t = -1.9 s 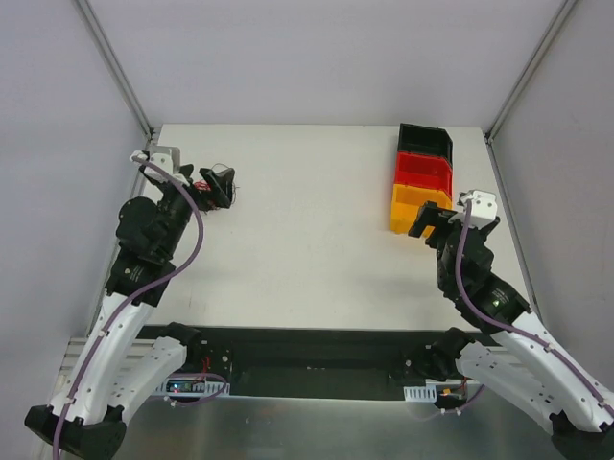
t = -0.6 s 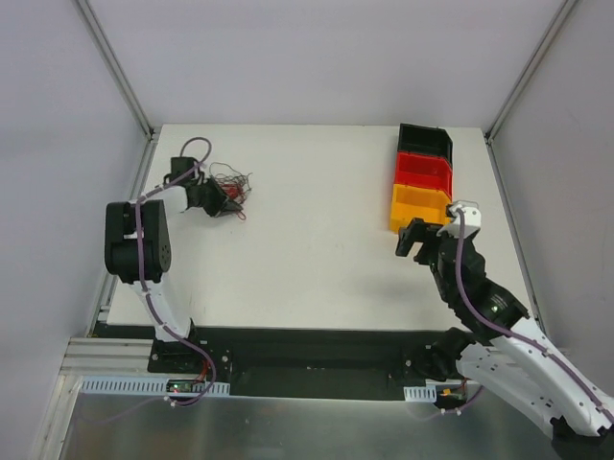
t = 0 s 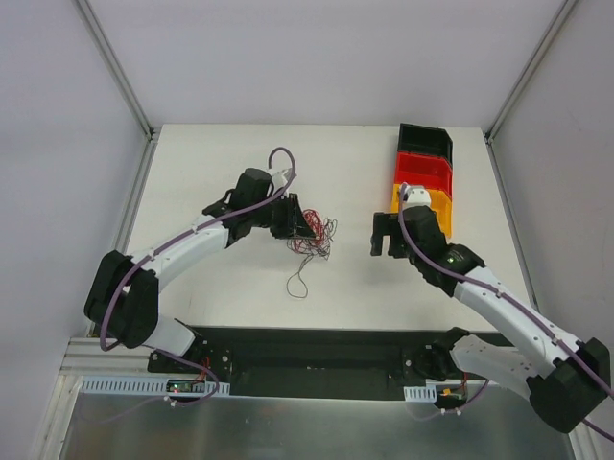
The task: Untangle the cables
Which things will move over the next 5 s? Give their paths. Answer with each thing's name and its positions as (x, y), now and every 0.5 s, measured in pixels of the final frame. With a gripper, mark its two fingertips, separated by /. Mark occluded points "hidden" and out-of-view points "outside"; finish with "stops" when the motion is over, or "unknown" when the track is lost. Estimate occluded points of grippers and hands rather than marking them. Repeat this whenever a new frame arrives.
tangled bundle of red and dark cables: (311, 239) (305, 245) (305, 245) (304, 245) (304, 241) (305, 245) (315, 238) (316, 244) (315, 240) (299, 230) (290, 227)
red cable: (309, 232) (303, 240) (303, 241) hidden (300, 234) (305, 239) (316, 232) (318, 237) (317, 233) (309, 187) (335, 176)
long dark brown cable: (307, 258) (305, 261) (305, 261) (304, 261) (309, 258) (321, 258) (332, 251) (331, 261) (326, 259) (312, 240) (308, 233)
robot's left gripper: (311, 234)/(315, 234) (293, 220)/(304, 215) (273, 203)/(280, 196) (260, 194)/(266, 186) (261, 193)/(267, 185) (294, 218)/(304, 207) (293, 209)/(306, 202) (302, 228)/(314, 218) (304, 218)/(317, 213) (293, 237)/(306, 226) (270, 227)/(285, 216)
robot's right gripper: (372, 240)/(406, 238) (325, 246)/(344, 247) (296, 242)/(307, 243) (280, 236)/(294, 241) (290, 237)/(291, 237) (304, 230)/(304, 230) (316, 218)/(316, 218) (306, 215)/(306, 215) (307, 202)/(307, 202) (308, 153)/(308, 153) (381, 48)/(381, 48)

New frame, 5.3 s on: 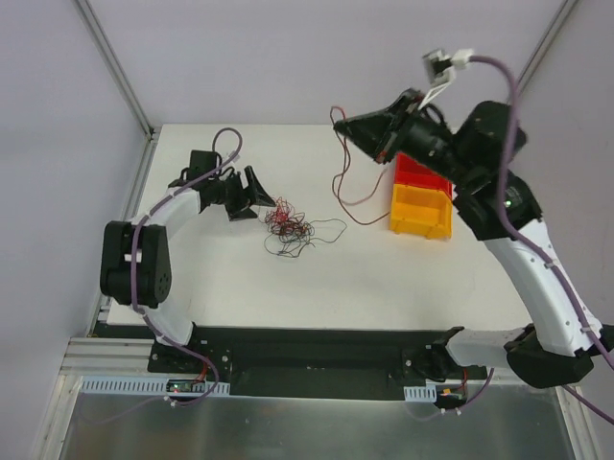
red cable: (355, 178) (349, 232) (393, 230) (419, 209) (434, 189) (425, 193) (423, 200) (417, 208) stops
robot's left gripper: (258, 214)/(275, 203) (271, 193)/(289, 193) (300, 207)/(314, 213) stops
robot's right gripper: (336, 122)/(336, 122) (354, 213)/(354, 213) (401, 205)/(401, 205) (437, 168)/(437, 168) (448, 142)/(449, 142) (431, 162)/(431, 162) (434, 183)/(435, 183) (424, 203)/(424, 203) (416, 206)/(416, 206) (404, 206)/(415, 210) (431, 184)/(449, 198)

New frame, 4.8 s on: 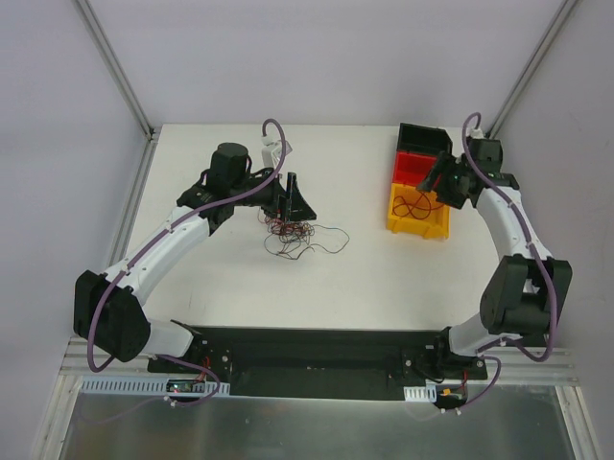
robot's left gripper: (302, 207)/(317, 214) (302, 207)/(317, 214) (302, 208)/(317, 215) (302, 208)/(317, 215) (302, 207)/(317, 214) (302, 207)/(317, 214) (300, 206)/(316, 214) (297, 205)/(313, 214) (297, 205)/(313, 214) (259, 197)/(286, 197) (271, 224)/(296, 223)
robot's right gripper: (419, 188)/(437, 199) (430, 185)/(441, 196) (429, 177)/(440, 190) (426, 179)/(427, 179) (406, 202)/(406, 202) (407, 220)/(407, 220) (403, 206)/(414, 207) (424, 199)/(442, 208) (428, 185)/(445, 195) (338, 203)/(358, 201) (335, 237)/(339, 236)

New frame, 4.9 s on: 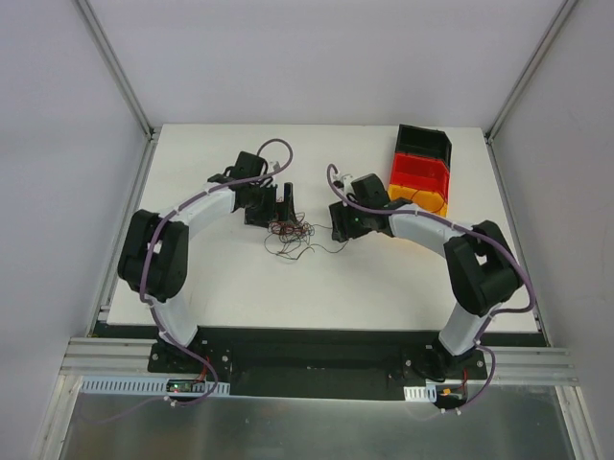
tangled bundle of red and dark cables: (289, 232) (277, 224) (262, 215) (251, 211) (240, 210) (216, 210) stops
long dark brown cable: (310, 239) (337, 206) (380, 193) (434, 208) (468, 230) (517, 271) (444, 260) (371, 249) (328, 251) (311, 262) (302, 269)
robot's left gripper: (269, 224)/(297, 223) (265, 224)/(284, 224) (239, 218)/(255, 216) (229, 217)/(245, 214) (218, 217)/(234, 213) (195, 216)/(214, 209) (204, 198)/(230, 188) (224, 184)/(252, 180) (232, 186)/(259, 183) stops
robot's right gripper: (333, 237)/(347, 232) (343, 216)/(343, 216) (454, 146)/(454, 146) (566, 178)/(566, 178) (611, 199)/(612, 199) (533, 177)/(534, 177) (466, 119)/(466, 119) (414, 154)/(414, 154) (326, 242)/(326, 242) (307, 257)/(321, 251) (307, 253)/(333, 241)

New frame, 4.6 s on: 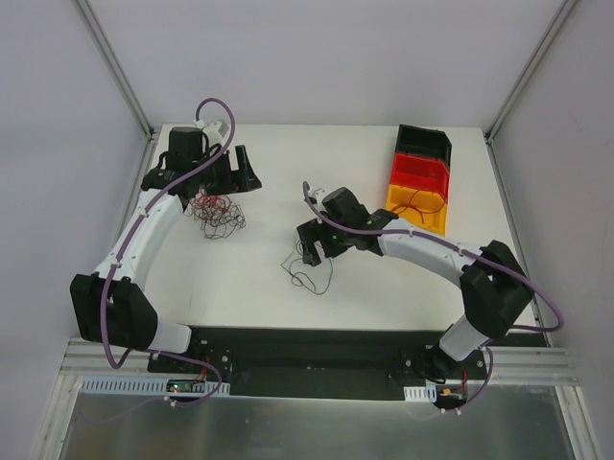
long dark brown cable: (307, 265) (300, 270) (292, 275) (285, 280) (314, 253) (343, 226) (367, 212) (358, 239) (351, 254) (348, 252) (346, 250)
robot's right gripper: (305, 261)/(329, 247) (302, 249)/(328, 240) (283, 271)/(308, 257) (286, 286)/(307, 266) (305, 272)/(305, 272) (342, 210)/(342, 210) (390, 146)/(390, 146) (358, 231)/(358, 231) (352, 250)/(356, 250) (346, 243)/(376, 249) (339, 229)/(364, 248)

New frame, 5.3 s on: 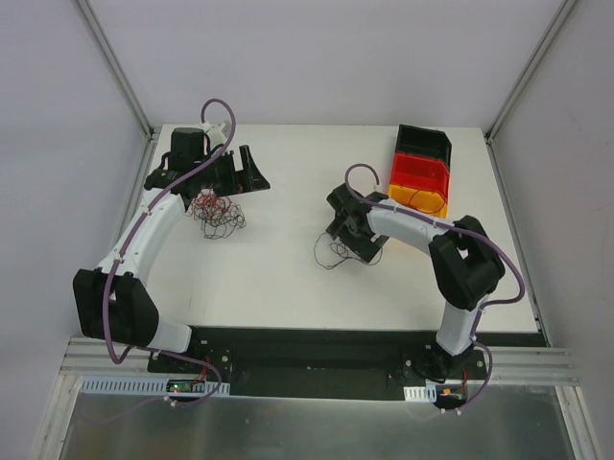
tangled bundle of red and dark cables: (216, 212) (216, 212) (216, 212) (216, 212) (216, 212) (216, 212) (216, 212) (216, 212) (216, 212) (220, 211) (273, 218)
long dark brown cable: (343, 249) (347, 250) (353, 244) (368, 206) (407, 154) (425, 148) (428, 160) (426, 169) (427, 176) stops
robot's left gripper: (246, 188)/(269, 184) (246, 188)/(270, 184) (246, 188)/(270, 185) (246, 188)/(270, 185) (246, 188)/(270, 185) (246, 188)/(270, 185) (247, 189)/(270, 185) (247, 190)/(270, 185) (216, 191)/(243, 180) (199, 217)/(216, 203) (284, 235)/(289, 234)
robot's right gripper: (337, 239)/(362, 258) (336, 245)/(357, 259) (346, 250)/(346, 250) (359, 189)/(359, 189) (416, 101)/(416, 101) (433, 118)/(433, 118) (420, 139)/(420, 139) (406, 175)/(406, 176) (399, 170)/(418, 179) (372, 183)/(398, 186) (321, 246)/(343, 242)

